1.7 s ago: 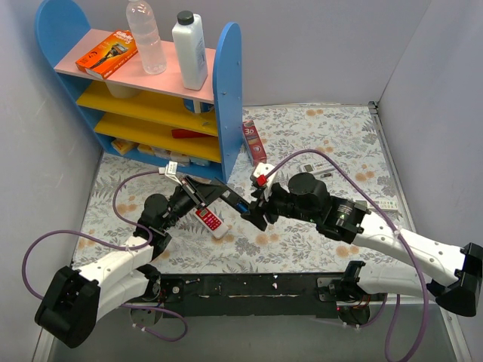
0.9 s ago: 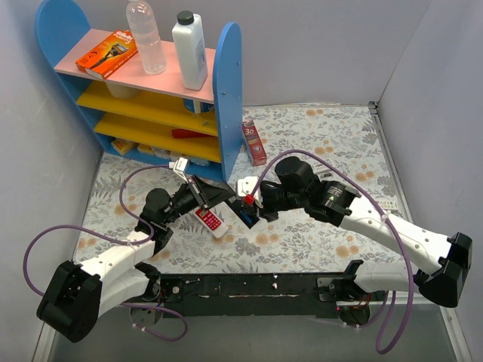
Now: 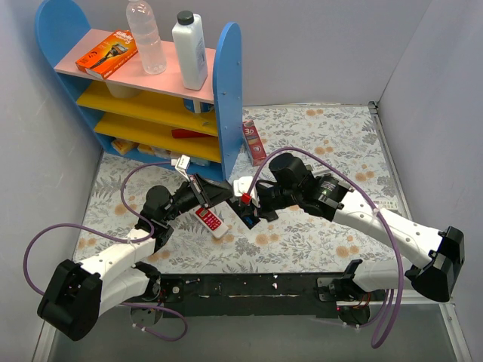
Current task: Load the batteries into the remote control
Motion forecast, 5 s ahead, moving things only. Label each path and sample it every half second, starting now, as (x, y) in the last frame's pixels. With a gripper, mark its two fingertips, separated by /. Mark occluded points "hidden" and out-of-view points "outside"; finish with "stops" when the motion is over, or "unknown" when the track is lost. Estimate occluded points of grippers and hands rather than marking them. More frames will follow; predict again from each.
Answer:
black remote control: (239, 207) (240, 207) (239, 205) (238, 203) (234, 199) (230, 200) (226, 209) (228, 210) stops
blue battery: (248, 220) (248, 220) (247, 219) (246, 217) (242, 210) (238, 209) (236, 220) (237, 223) stops
robot's left gripper: (234, 191)/(235, 190) (234, 190)/(235, 190) (234, 189)/(234, 188) (233, 187)/(233, 186) (230, 185)/(231, 185) (222, 188)/(223, 187) (220, 197)/(222, 196) (223, 199)/(225, 199) stops
robot's right gripper: (240, 215)/(240, 211) (241, 216)/(240, 213) (241, 215)/(241, 212) (240, 212)/(240, 210) (241, 212)/(241, 209) (242, 219)/(248, 201) (293, 190)/(313, 187) (325, 206)/(333, 208) (326, 208)/(330, 210) (327, 211)/(330, 212) (330, 216)/(330, 216)

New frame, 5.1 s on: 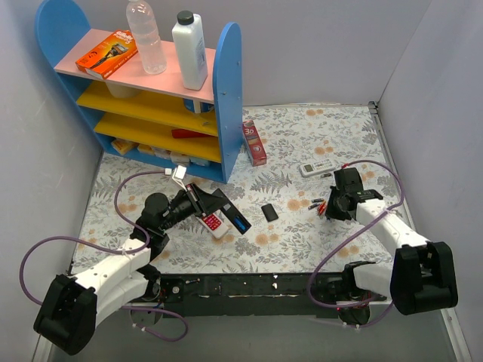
robot's right gripper: (330, 215)/(330, 215) (280, 198)/(280, 198) (252, 214)/(252, 214) (250, 218)/(250, 218) (249, 218)/(250, 217) (247, 218)/(252, 213) (240, 210)/(248, 201) (262, 225)/(262, 215) (254, 227)/(253, 221) stops

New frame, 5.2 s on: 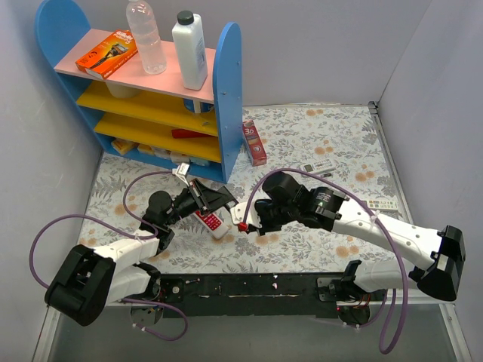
black remote control: (237, 209) (235, 206) (232, 202) (230, 199) (230, 192) (229, 195) (231, 201) (234, 208) stops
blue battery: hidden hidden hidden hidden hidden (235, 205) (239, 212) (241, 220) stops
blue battery: hidden hidden hidden hidden hidden (238, 204) (241, 210) (244, 218) stops
robot's left gripper: (233, 197)/(233, 196) (231, 195)/(231, 194) (227, 190)/(228, 189) (226, 187)/(227, 186) (227, 180)/(229, 178) (226, 183)/(227, 182) (226, 190)/(228, 189) (228, 194)/(230, 193) stops
robot's right gripper: (251, 226)/(250, 224) (248, 222)/(248, 222) (246, 215)/(246, 215) (244, 212)/(244, 212) (243, 204)/(243, 204) (243, 207)/(243, 207) (246, 209)/(247, 207) (249, 216)/(256, 200) (252, 223)/(260, 209) (250, 221)/(256, 209) (248, 221)/(252, 209)

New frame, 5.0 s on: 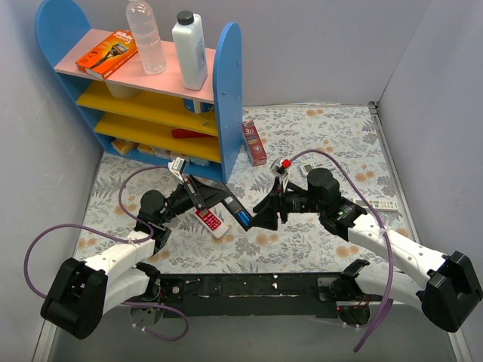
black remote control: (235, 207) (235, 206) (235, 205) (234, 204) (230, 206) (223, 210) (220, 212) (220, 212) (223, 210) (227, 207) (228, 205)
blue battery: (242, 219) (242, 218) (242, 216) (241, 216) (238, 218) (232, 222) (229, 223) (230, 223) (232, 221) (237, 218) hidden
blue battery: (245, 216) (245, 216) (245, 214) (244, 214) (241, 216) (234, 219) (231, 221) (231, 221) (234, 219) (239, 216) hidden
robot's left gripper: (231, 192)/(231, 192) (231, 192)/(231, 191) (230, 191)/(230, 190) (230, 192)/(230, 192) (227, 193)/(228, 193) (215, 198)/(217, 197) (213, 202)/(215, 201) (213, 202)/(215, 201) (215, 201)/(217, 199) (219, 198)/(221, 196) (221, 194)/(222, 192)
robot's right gripper: (248, 221)/(252, 210) (248, 221)/(250, 213) (246, 218)/(247, 215) (243, 213)/(244, 211) (244, 208)/(251, 203) (261, 207)/(277, 199) (262, 218)/(279, 210) (265, 220)/(275, 216) (267, 221)/(276, 216) (248, 214)/(256, 206) (243, 223)/(250, 213)

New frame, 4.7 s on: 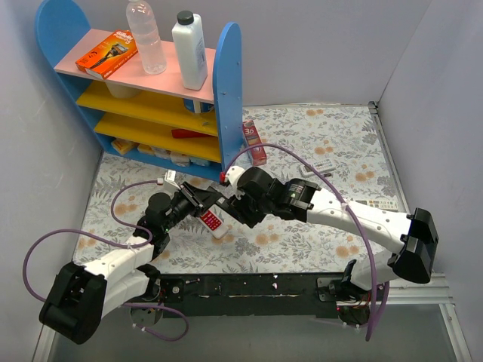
robot's right gripper: (241, 218)/(248, 209) (244, 224)/(250, 214) (244, 223)/(250, 213) (243, 221)/(249, 212) (241, 221)/(248, 211) (242, 220)/(248, 211) (241, 220)/(247, 210) (240, 222)/(248, 208) (235, 222)/(248, 201) (241, 225)/(246, 196) (251, 237)/(243, 212)

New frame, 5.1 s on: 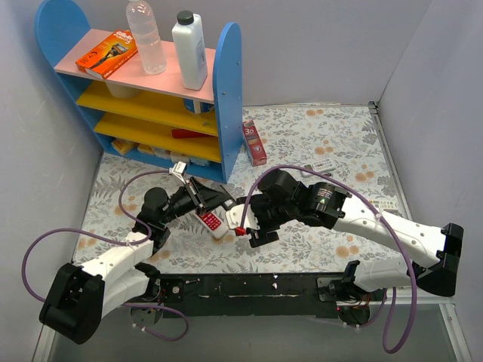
black remote control: (235, 208) (236, 208) (235, 207) (233, 205) (231, 203) (231, 204) (229, 204) (229, 203) (235, 205) (286, 221) (290, 225)
black battery cover: hidden hidden hidden hidden hidden (241, 217) (239, 216) hidden hidden (293, 234) (293, 237)
robot's left gripper: (230, 197)/(230, 195) (231, 196)/(232, 195) (231, 195)/(231, 194) (230, 193)/(230, 192) (227, 191)/(228, 189) (226, 191)/(227, 190) (224, 192)/(226, 190) (224, 191)/(225, 190) (213, 190)/(226, 182) (170, 180)/(189, 168) (142, 181)/(165, 167)
robot's right gripper: (251, 238)/(243, 214) (250, 237)/(243, 216) (248, 231)/(243, 213) (245, 227)/(242, 211) (242, 225)/(241, 207) (245, 217)/(257, 193) (230, 215)/(248, 199) (227, 214)/(236, 206) (239, 218)/(247, 211) (283, 228)/(293, 226) (284, 230)/(297, 229)

